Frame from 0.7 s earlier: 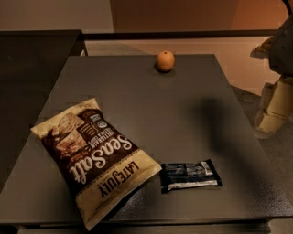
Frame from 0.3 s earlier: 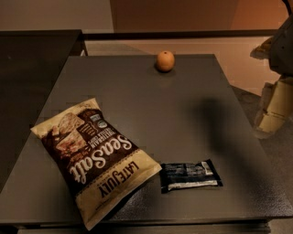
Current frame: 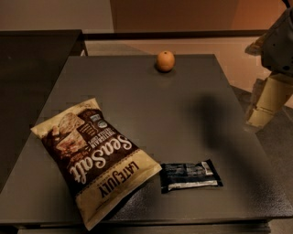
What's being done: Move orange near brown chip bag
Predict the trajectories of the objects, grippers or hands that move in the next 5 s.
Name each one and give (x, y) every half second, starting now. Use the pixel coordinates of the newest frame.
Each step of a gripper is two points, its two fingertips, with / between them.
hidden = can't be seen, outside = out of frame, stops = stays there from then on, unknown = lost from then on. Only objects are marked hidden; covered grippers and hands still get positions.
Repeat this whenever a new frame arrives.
robot gripper: (250, 129)/(247, 51) (220, 110)/(223, 41) (196, 91)/(203, 32) (183, 80)/(195, 29) (172, 75)/(188, 31) (164, 75)/(183, 36) (159, 77)/(177, 43) (154, 79)/(171, 49) (155, 76)/(166, 55) (158, 71)/(163, 59) (160, 73)/(163, 61)

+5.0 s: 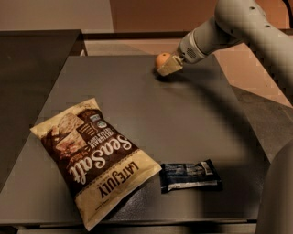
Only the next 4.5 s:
orange: (164, 63) (162, 72) (161, 85) (161, 98) (159, 109) (157, 111) (153, 114) (150, 116) (148, 117) (146, 117)
robot gripper: (160, 73)/(163, 61) (159, 83)/(162, 69) (160, 97)/(160, 80) (160, 111)/(159, 92) (160, 123)/(156, 102) (157, 125)/(154, 103) (153, 128)/(150, 106) (151, 130)/(147, 108) (149, 131)/(145, 109) (148, 131)/(144, 109)

